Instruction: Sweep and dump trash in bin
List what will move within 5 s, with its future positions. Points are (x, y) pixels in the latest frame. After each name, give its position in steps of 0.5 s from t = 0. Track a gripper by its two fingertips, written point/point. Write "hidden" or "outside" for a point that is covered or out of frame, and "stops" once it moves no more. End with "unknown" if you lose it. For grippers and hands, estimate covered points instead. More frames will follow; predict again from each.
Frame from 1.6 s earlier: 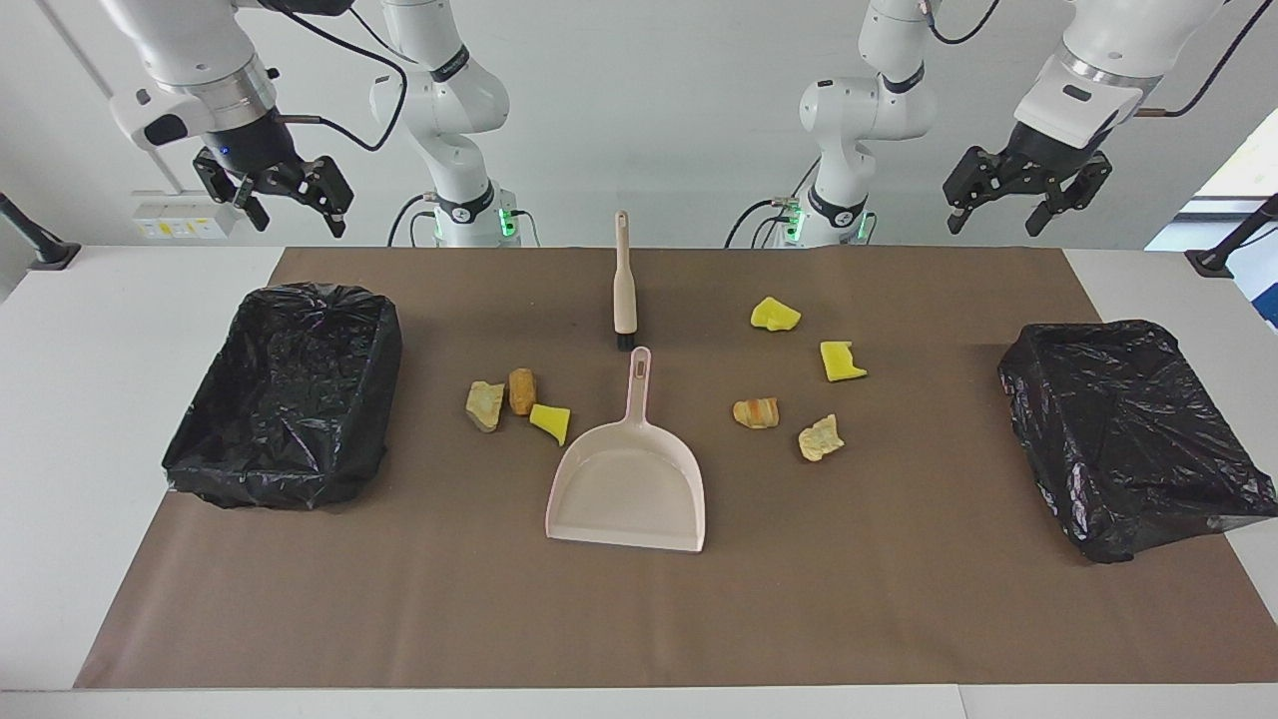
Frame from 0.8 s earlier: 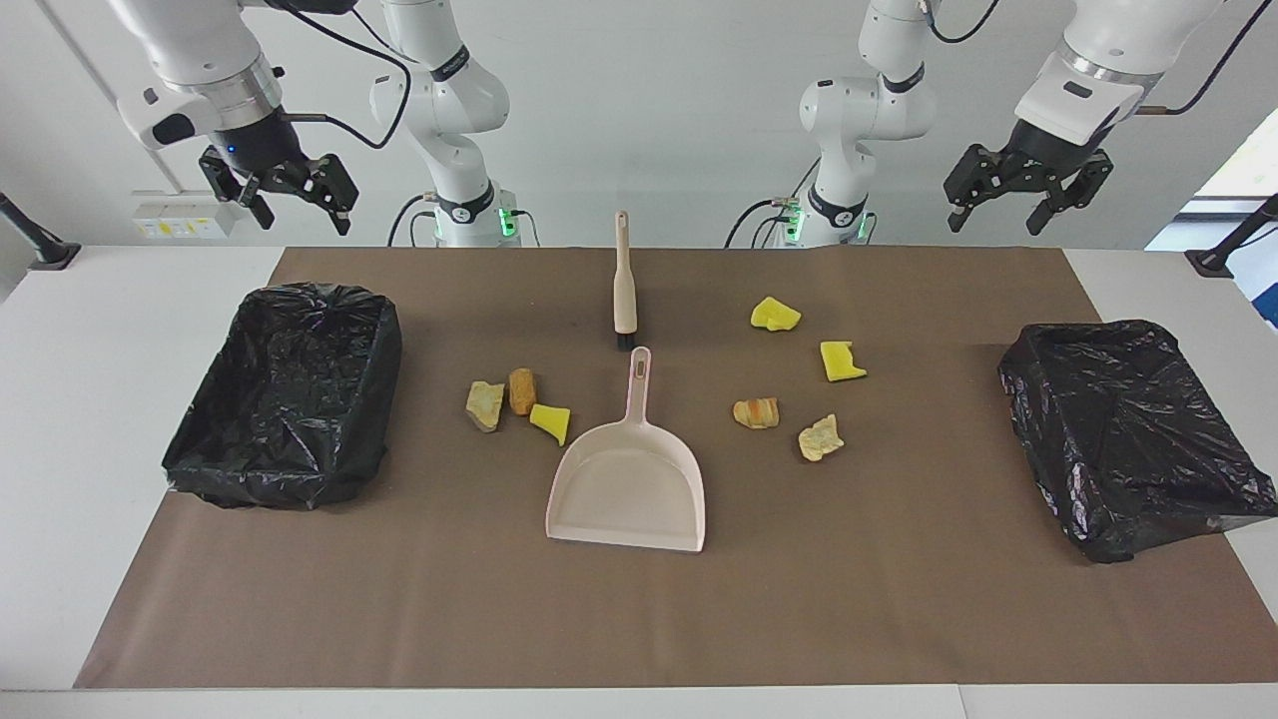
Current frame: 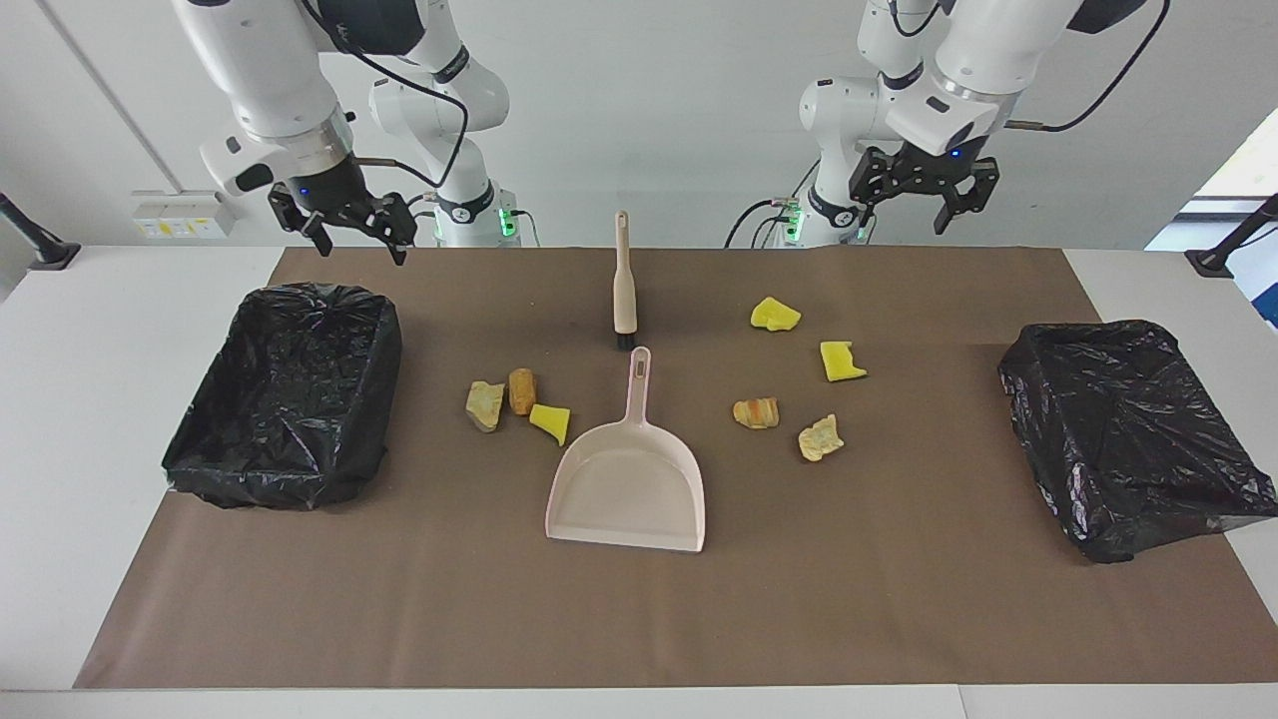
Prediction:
pink dustpan: (627, 473) (627, 473) (627, 473) (627, 473) (627, 473) (627, 473) (620, 472) (633, 470) (636, 450) (600, 394) (595, 360)
wooden-handled brush: (623, 286) (623, 286) (623, 286) (623, 286) hidden hidden hidden (684, 283) (754, 272) (769, 272) (768, 290)
robot's left gripper: (867, 223)/(937, 229) (733, 234)/(792, 237) (653, 235)/(704, 239) (606, 236)/(652, 241) (599, 254)/(643, 258) (604, 258)/(640, 262) (617, 263)/(629, 264) (679, 243)/(691, 241) (729, 243)/(740, 235) (733, 252)/(742, 243) (738, 289)/(746, 280)
robot's right gripper: (331, 252)/(399, 260) (424, 332)/(487, 346) (525, 385)/(583, 400) (607, 394)/(664, 402) (608, 381)/(661, 384) (608, 376)/(658, 382) (620, 381)/(647, 384) (625, 381)/(644, 380) (581, 369)/(599, 361) (502, 346)/(514, 331) (505, 326)/(511, 310)

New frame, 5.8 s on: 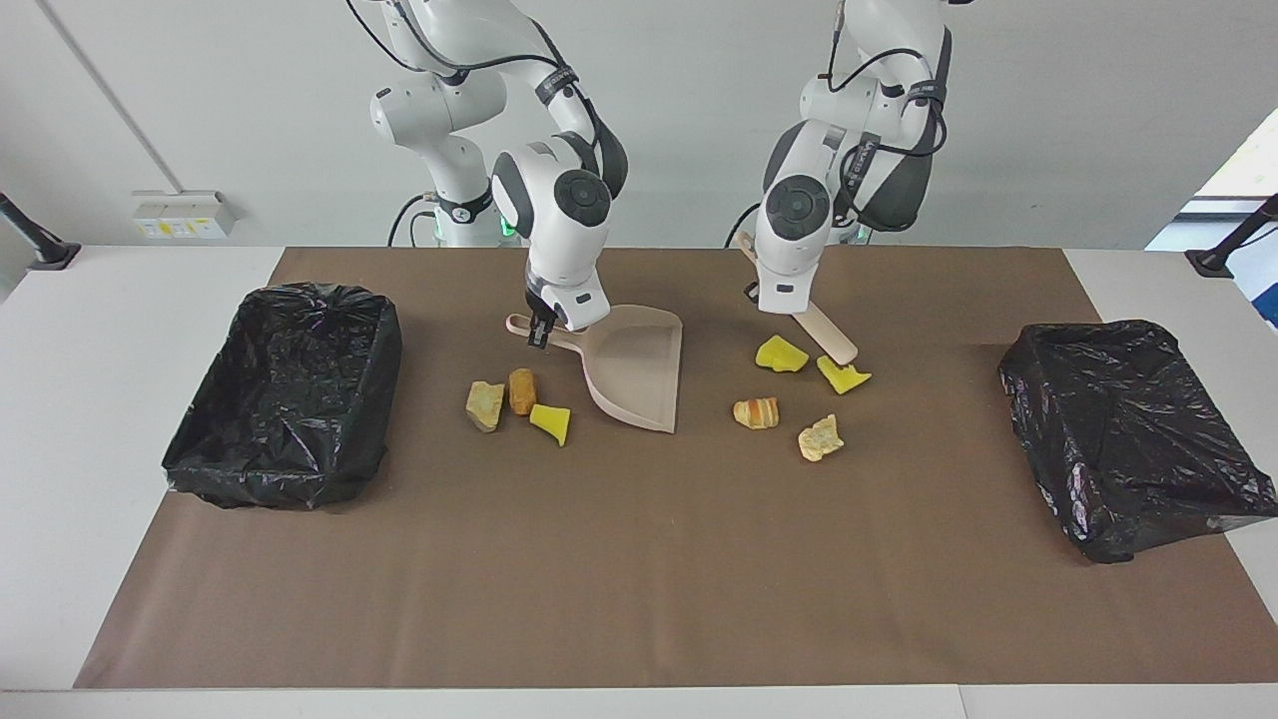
wooden-handled brush: (805, 308) (868, 335) (804, 353) (721, 355) (727, 361) (747, 371) (805, 408) (774, 420) (726, 411) (674, 379) (678, 371)
yellow sponge chunk: (781, 354) (781, 354) (738, 354) (665, 354) (646, 352) (631, 353) (631, 359) (632, 358) (631, 355) stops
notched yellow sponge chunk: (843, 373) (841, 372) (782, 366) (699, 365) (679, 363) (663, 363) (661, 371) (662, 370) (660, 364) (653, 356) (655, 355)
striped croissant piece: (755, 413) (755, 413) (755, 413) (710, 419) (702, 425) (695, 430) (693, 433) (693, 433) (679, 416) (648, 390) (639, 388)
pale torn bread piece: (819, 437) (819, 437) (819, 437) (819, 437) (819, 437) (819, 437) (805, 430) (768, 411) (720, 381) (688, 357) (685, 355)
robot's left gripper: (776, 291)/(787, 282) (841, 312)/(853, 305) (782, 318)/(795, 313) (708, 319)/(721, 318) (689, 308)/(702, 310) (737, 325)/(752, 328) (871, 385)/(887, 389) (856, 404)/(870, 410) (740, 373)/(752, 379) (681, 333)/(694, 337) (673, 329)/(687, 333)

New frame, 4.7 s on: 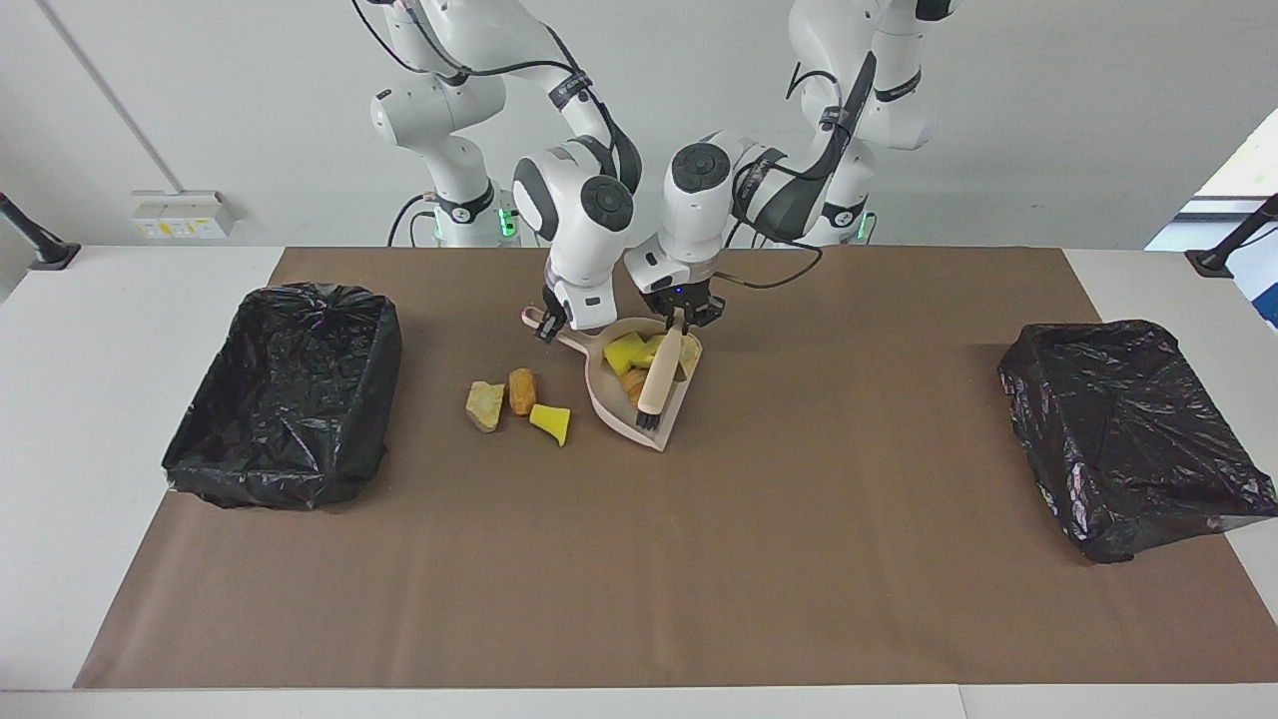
pink dustpan: (633, 373) (633, 373) (635, 375) (636, 375) (637, 375) (632, 380) (593, 380) (460, 353) (287, 312) (160, 304) (148, 321)
wooden-handled brush: (661, 369) (687, 371) (754, 359) (702, 341) (688, 340) (712, 335) (713, 306) (700, 289) (688, 283) stops
yellow sponge chunk: (623, 354) (623, 354) (626, 355) (620, 364) (616, 370) (608, 376) (565, 373) (430, 345) (257, 304) (126, 294) (120, 315)
notched yellow sponge chunk: (651, 354) (657, 355) (662, 359) (648, 361) (644, 364) (641, 370) (603, 366) (471, 337) (299, 296) (177, 289) (172, 307)
striped croissant piece: (639, 385) (639, 389) (642, 391) (646, 394) (648, 400) (642, 405) (600, 406) (462, 378) (283, 336) (161, 329) (164, 348)
pale torn bread piece: (683, 354) (687, 355) (692, 361) (671, 353) (667, 356) (665, 364) (631, 359) (504, 327) (336, 284) (220, 282) (207, 299)
robot's left gripper: (671, 328)/(684, 332) (685, 330)/(699, 333) (746, 323)/(760, 321) (679, 300)/(692, 300) (666, 303)/(679, 302) (692, 296)/(706, 294) (705, 269)/(718, 267) (667, 240)/(680, 238) (669, 247)/(681, 246) (674, 252)/(688, 251) (665, 259)/(713, 257)
robot's right gripper: (546, 340)/(554, 327) (546, 340)/(554, 327) (546, 342)/(555, 328) (550, 349)/(557, 335) (550, 349)/(557, 335) (548, 349)/(555, 335) (501, 349)/(511, 334) (385, 320)/(399, 303) (194, 268)/(211, 252) (26, 237)/(49, 224) (10, 270)/(28, 254)

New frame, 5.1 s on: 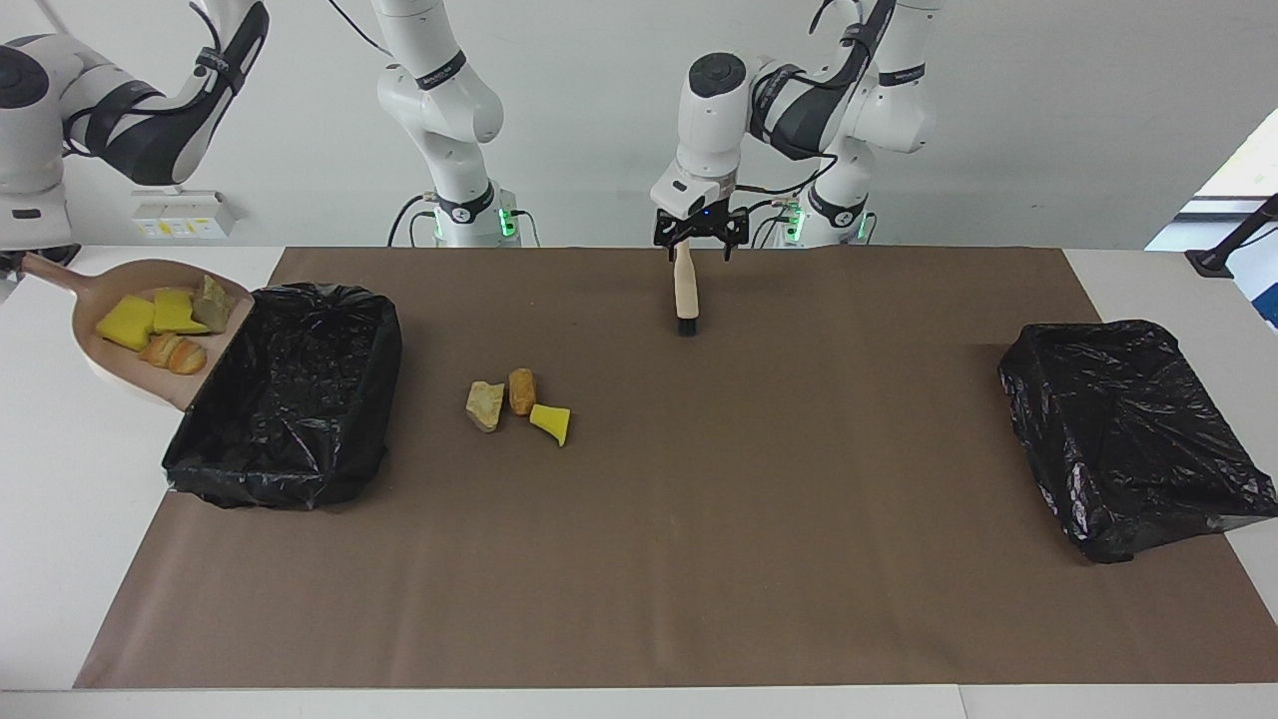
pink dustpan: (152, 326) (158, 335) (160, 325) (189, 301) (314, 317) (493, 391) (609, 428) (679, 458) (693, 469) stops
yellow sponge chunk: (126, 322) (174, 341) (228, 364) (234, 391) stops
notched yellow sponge chunk: (178, 312) (218, 331) (259, 349) (258, 347) hidden (258, 347) stops
striped croissant piece: (172, 354) (226, 357) (288, 333) (288, 332) hidden (288, 332) stops
pale torn bread piece: (210, 304) (248, 330) (289, 383) stops
robot's left gripper: (674, 258)/(725, 258) (771, 228)/(836, 232) (871, 207)/(944, 210) (913, 217)/(987, 223) (929, 217)/(1004, 224) (931, 217)/(1006, 224) (930, 217)/(1005, 224) (930, 216)/(1005, 224) (930, 216)/(1005, 224) (929, 225)/(1005, 233) (864, 292)/(939, 307)
robot's right gripper: (11, 275)/(28, 259) (18, 287)/(33, 269) (12, 284)/(26, 266) (17, 231)/(32, 213) (179, 249)/(197, 233) (422, 309)/(442, 300) (602, 350)/(622, 348) (686, 374)/(705, 375) (691, 382)/(709, 383) (660, 348)/(714, 350) (638, 267)/(693, 267)

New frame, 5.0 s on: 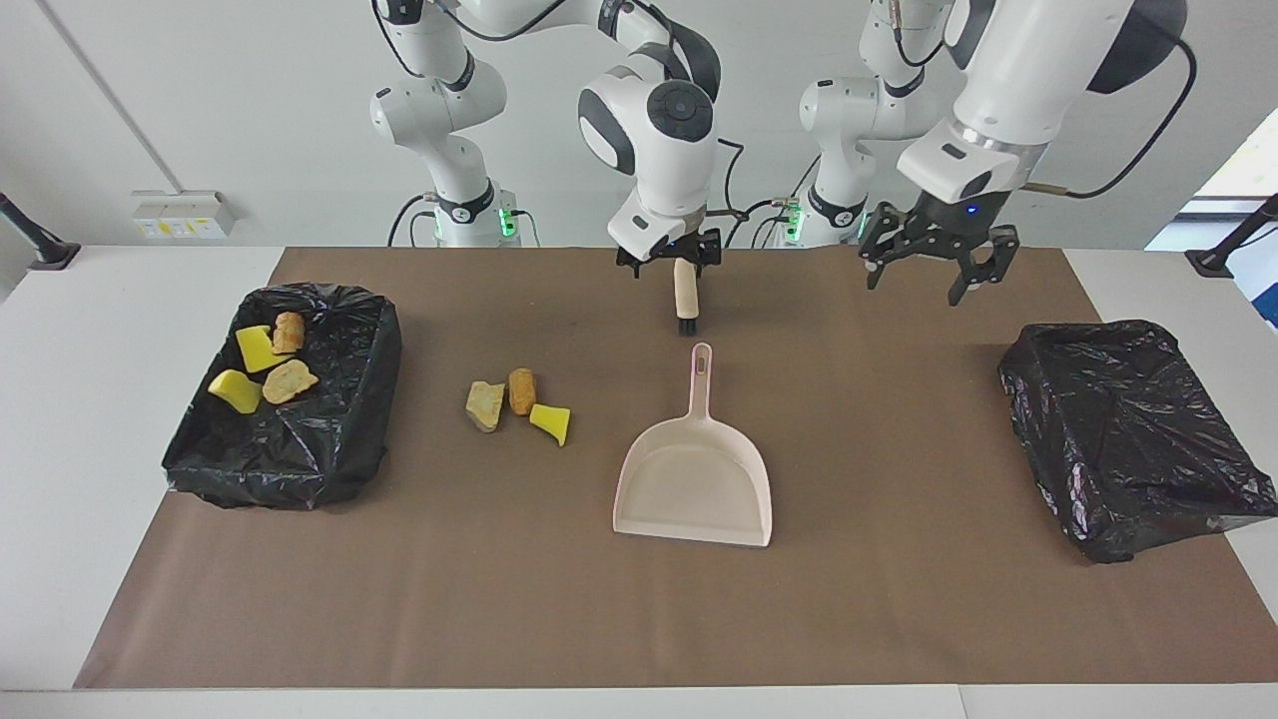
pink dustpan: (693, 469) (693, 469) (693, 469) (693, 469) (690, 470) (682, 472) (690, 466) (706, 443) (687, 419) (667, 404) (671, 394)
wooden-handled brush: (685, 274) (685, 274) (685, 274) (685, 274) (678, 274) (660, 274) (612, 277) (517, 304) (459, 352) (473, 384) (550, 370)
pale bread wedge: (483, 405) (483, 405) (483, 405) (483, 405) (483, 405) (483, 405) (483, 405) (483, 405) (485, 405) (500, 403) (578, 385)
brown nugget: (521, 389) (521, 389) (521, 389) (521, 389) (521, 389) (521, 389) (521, 389) (521, 389) (521, 389) (529, 388) (606, 372)
yellow sponge wedge: (551, 421) (551, 421) (551, 421) (551, 421) (551, 421) (551, 421) (551, 421) (551, 421) (551, 421) (555, 423) (602, 425)
robot's left gripper: (874, 286)/(949, 300) (730, 366)/(792, 382) (675, 388)/(728, 404) (679, 390)/(731, 404) (675, 390)/(718, 403) (686, 395)/(704, 401) (718, 395)/(736, 401) (761, 380)/(775, 393) (754, 377)/(762, 392) (732, 370)/(737, 386) (739, 364)/(743, 379)
robot's right gripper: (639, 273)/(695, 273) (644, 221)/(694, 218) (652, 222)/(698, 220) (661, 234)/(705, 232) (675, 238)/(691, 237) (673, 242)/(685, 242) (612, 218)/(625, 219) (503, 260)/(517, 262) (440, 302)/(455, 304) (464, 333)/(478, 334) (546, 326)/(559, 324)

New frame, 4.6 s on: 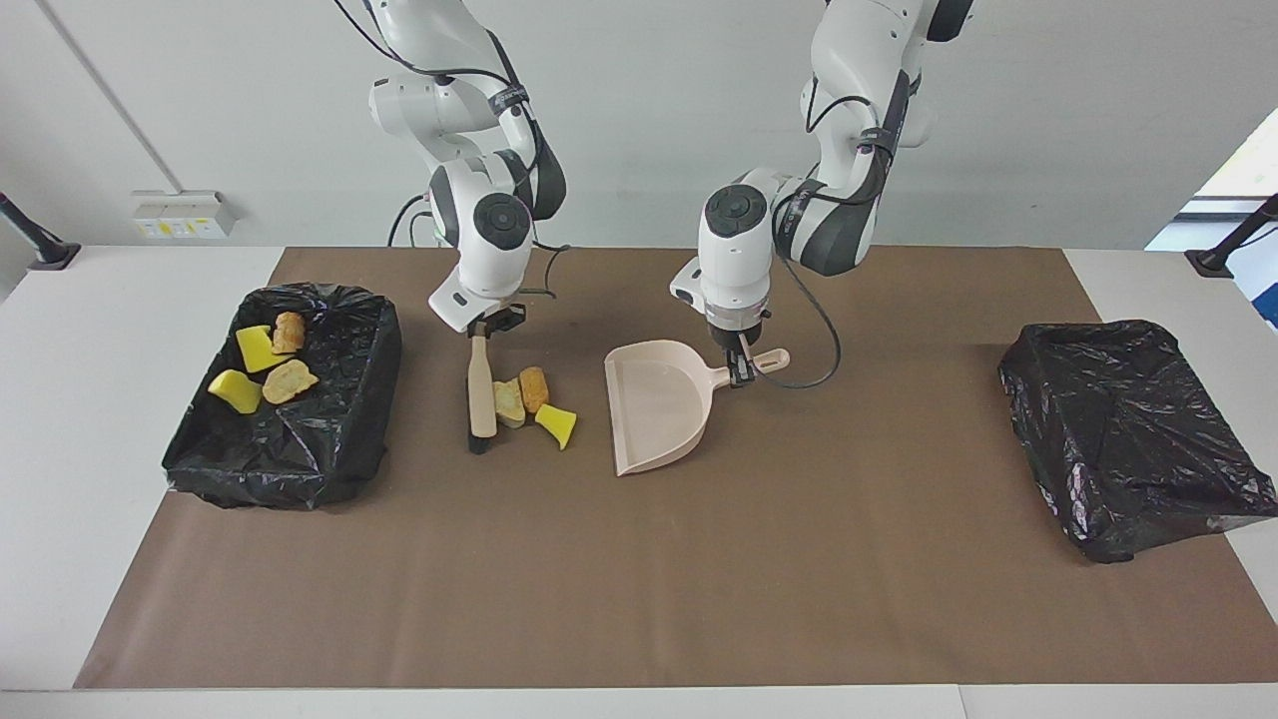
pink dustpan: (665, 401) (673, 392) (680, 389) (697, 394) (747, 400) (875, 389) (1040, 360) (1182, 331) (1213, 363) (1234, 383) (1258, 381)
wooden-handled brush: (479, 387) (569, 365) (618, 350) (590, 320) (549, 307) (578, 302) (622, 293) (637, 296) stops
pale bread wedge: (507, 401) (597, 381) (646, 374) (666, 380) (709, 383) (834, 371) (999, 341) (1142, 312) (1180, 350) (1140, 380) (1089, 392)
brown nugget: (533, 387) (626, 368) (676, 362) (698, 368) (746, 373) (868, 359) (1024, 329) (1161, 303) (1212, 330) (1198, 358) (1148, 372)
yellow sponge wedge: (557, 423) (614, 425) (641, 428) (657, 434) (708, 440) (853, 431) (1049, 401) (1220, 367) (1255, 398) (1231, 421) (1194, 431)
robot's left gripper: (733, 370)/(737, 385) (740, 362)/(744, 377) (743, 361)/(747, 376) (759, 369)/(762, 385) (805, 381)/(810, 397) (939, 366)/(948, 384) (1128, 317)/(1144, 333) (1223, 285)/(1243, 300) outside outside outside
robot's right gripper: (475, 333)/(489, 334) (566, 319)/(580, 318) (619, 299)/(632, 296) (571, 263)/(585, 259) (511, 254)/(525, 251) (558, 253)/(572, 251) (627, 239)/(640, 240) (631, 253)/(643, 254) (636, 257)/(648, 257) (631, 256)/(651, 256) (624, 255)/(658, 256)

